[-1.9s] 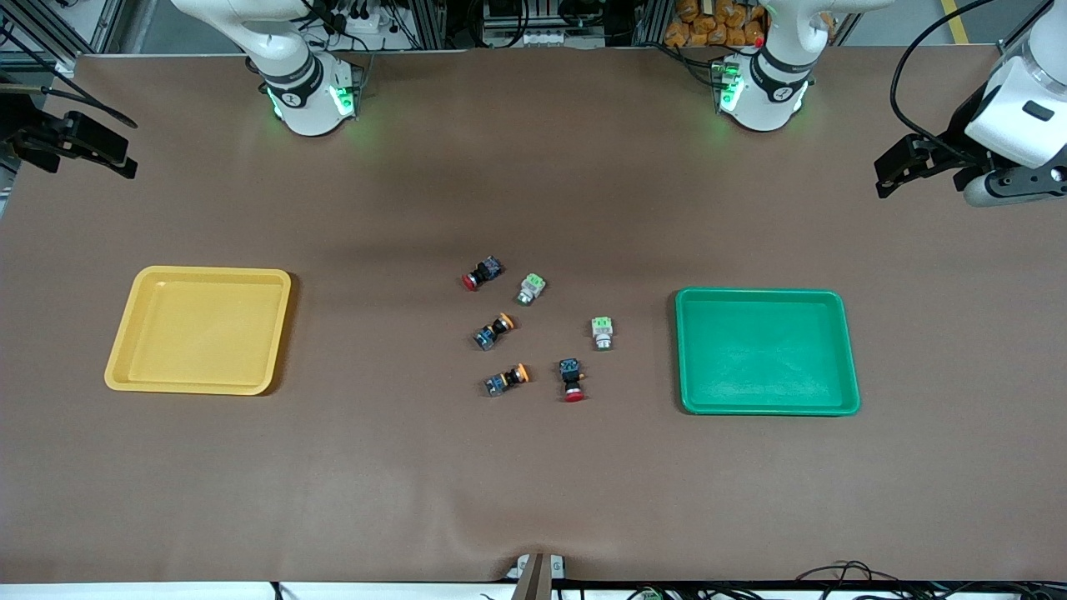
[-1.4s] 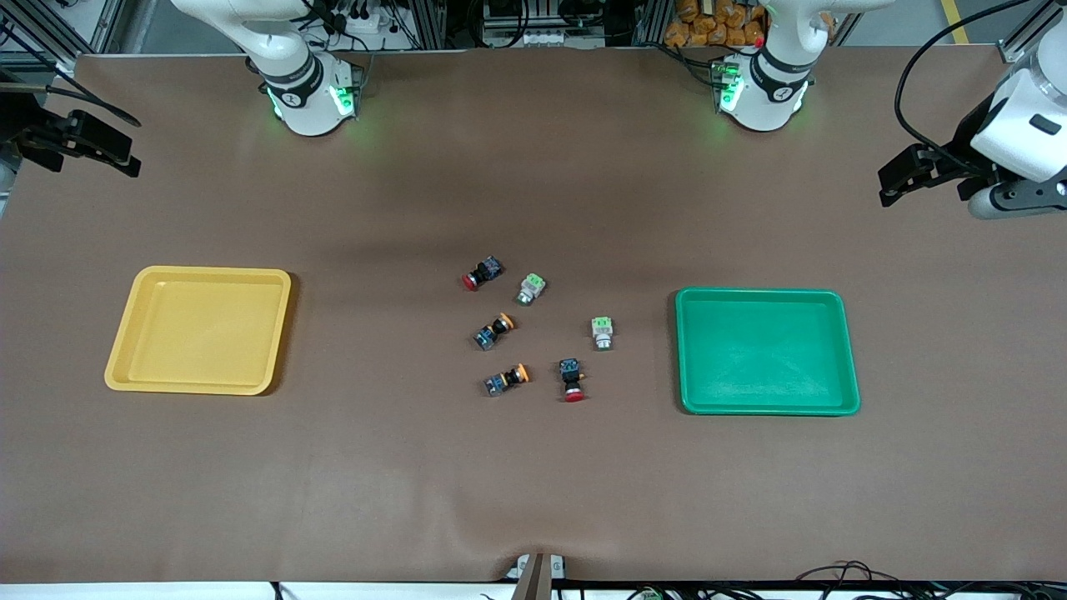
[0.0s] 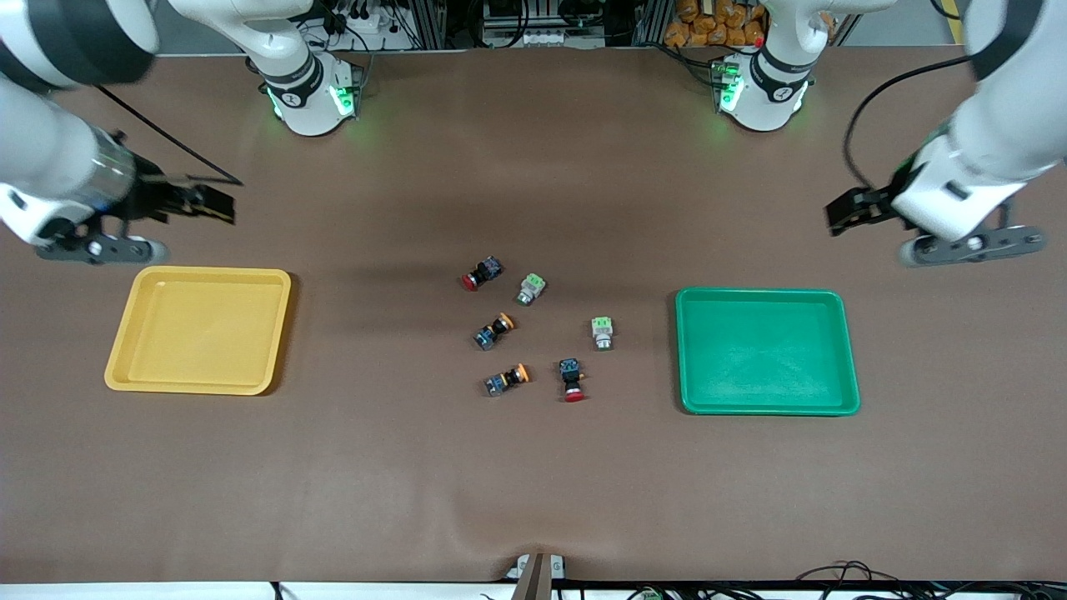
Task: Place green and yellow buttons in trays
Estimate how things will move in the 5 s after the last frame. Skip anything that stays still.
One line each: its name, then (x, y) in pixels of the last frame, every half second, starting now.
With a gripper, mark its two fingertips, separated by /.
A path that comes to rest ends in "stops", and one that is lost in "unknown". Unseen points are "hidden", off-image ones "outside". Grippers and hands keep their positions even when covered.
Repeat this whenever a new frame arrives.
green button with white body: (602, 333) (602, 333) (602, 333) (602, 333) hidden hidden hidden (699, 340) hidden (782, 355) (782, 355)
yellow button with dark body: (493, 332) (493, 332) (493, 332) (493, 332) (493, 332) (493, 332) (493, 332) (493, 332) (471, 324) (424, 315) (375, 310)
robot's left gripper: (837, 232)/(905, 224) (725, 269)/(781, 249) (637, 296)/(686, 280) (599, 323)/(644, 311) (584, 321)/(627, 312) (581, 333)/(623, 325) (593, 333)/(612, 329) (650, 345)/(671, 340) (755, 347)/(774, 339) (778, 352)/(795, 344) (734, 351)/(775, 332)
robot's right gripper: (168, 216)/(230, 217) (246, 251)/(300, 261) (314, 280)/(360, 300) (396, 304)/(430, 334) (444, 321)/(470, 356) (464, 325)/(488, 360) (480, 311)/(504, 344) (478, 321)/(498, 346) (464, 328)/(474, 339) (405, 320)/(417, 331) (365, 315)/(379, 323)

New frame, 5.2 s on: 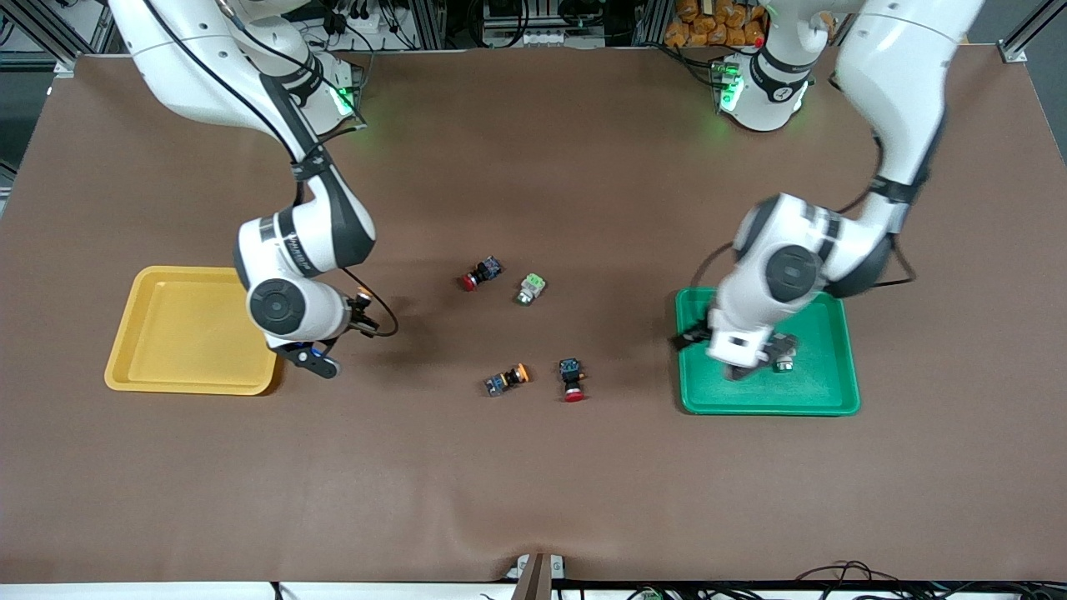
green button with white body: (530, 290) (530, 290) hidden hidden hidden hidden (678, 338) (722, 350) (730, 353) stops
yellow button with dark body: (355, 308) (303, 305) (234, 303) (201, 304) (205, 308) (205, 308) (205, 308) hidden (205, 308) stops
robot's left gripper: (685, 343)/(724, 320) (567, 321)/(599, 291) (529, 312)/(556, 281) (523, 310)/(548, 279) (524, 310)/(546, 283) (560, 334)/(579, 312) (673, 354)/(697, 333) (724, 356)/(751, 336) (762, 346)/(811, 329) (842, 316)/(906, 306) (853, 255)/(923, 243)
robot's right gripper: (347, 313)/(361, 320) (295, 311)/(311, 315) (231, 313)/(247, 312) (190, 312)/(202, 304) (189, 322)/(208, 305) (199, 312)/(229, 295) (221, 301)/(255, 296) (293, 300)/(328, 310) (364, 311)/(396, 334) (452, 326)/(478, 358) (480, 351)/(502, 387)

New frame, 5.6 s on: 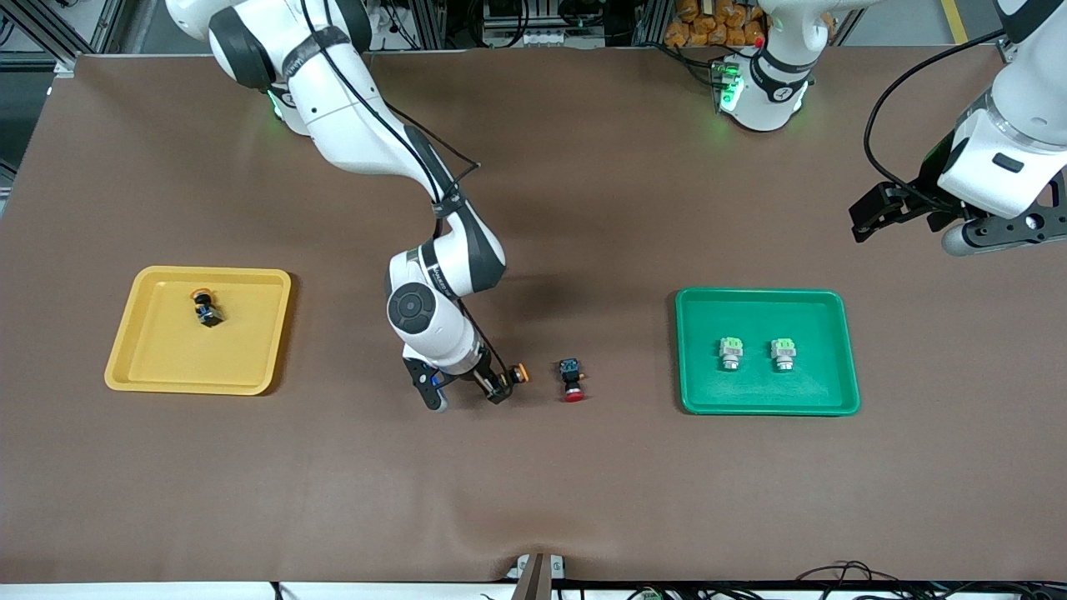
yellow button with dark body: (507, 380) (463, 357) (419, 334) (336, 317) (267, 312) (235, 310) (242, 314) (249, 319) stops
robot's left gripper: (858, 239)/(928, 227) (867, 230)/(940, 220) (913, 222)/(989, 215) (916, 220)/(992, 212) (914, 219)/(990, 211) (910, 219)/(985, 212) (901, 219)/(976, 213) (896, 220)/(970, 213) (887, 219)/(960, 214) stops
robot's right gripper: (485, 367)/(502, 395) (479, 366)/(489, 378) (405, 347)/(417, 357) (334, 331)/(349, 337) (258, 328)/(273, 328) (235, 327)/(250, 323) (225, 330)/(261, 322) (241, 325)/(276, 323) (266, 284)/(310, 294) (178, 234)/(234, 238) (105, 185)/(172, 189)

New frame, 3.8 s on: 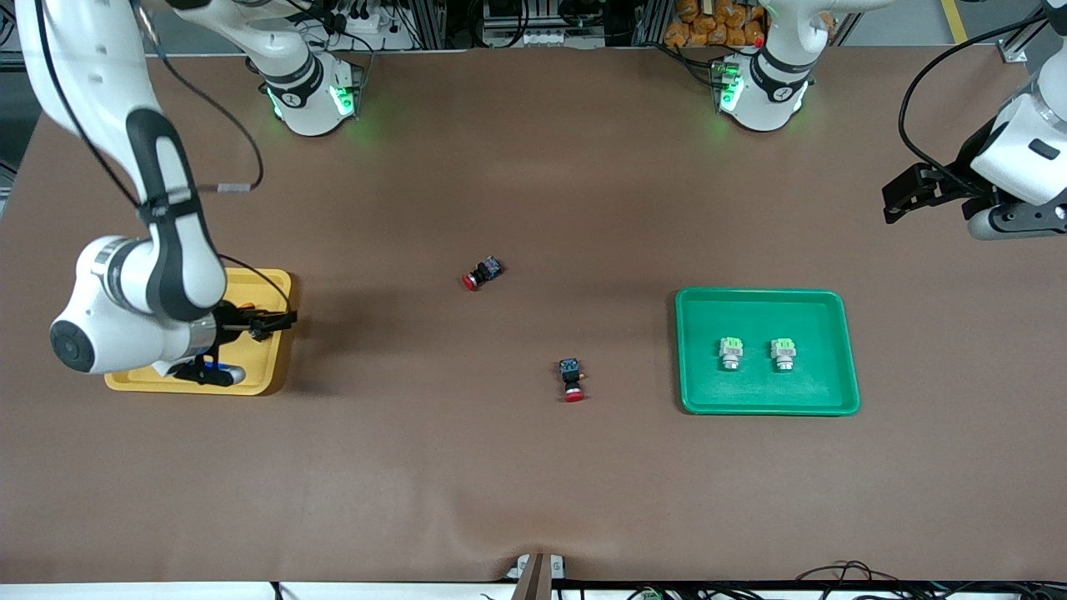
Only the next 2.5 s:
robot's right gripper: (256, 309)/(295, 314) (237, 255)/(288, 266) (121, 209)/(184, 207) (73, 144)/(144, 153) (56, 147)/(124, 158) (47, 148)/(118, 156)

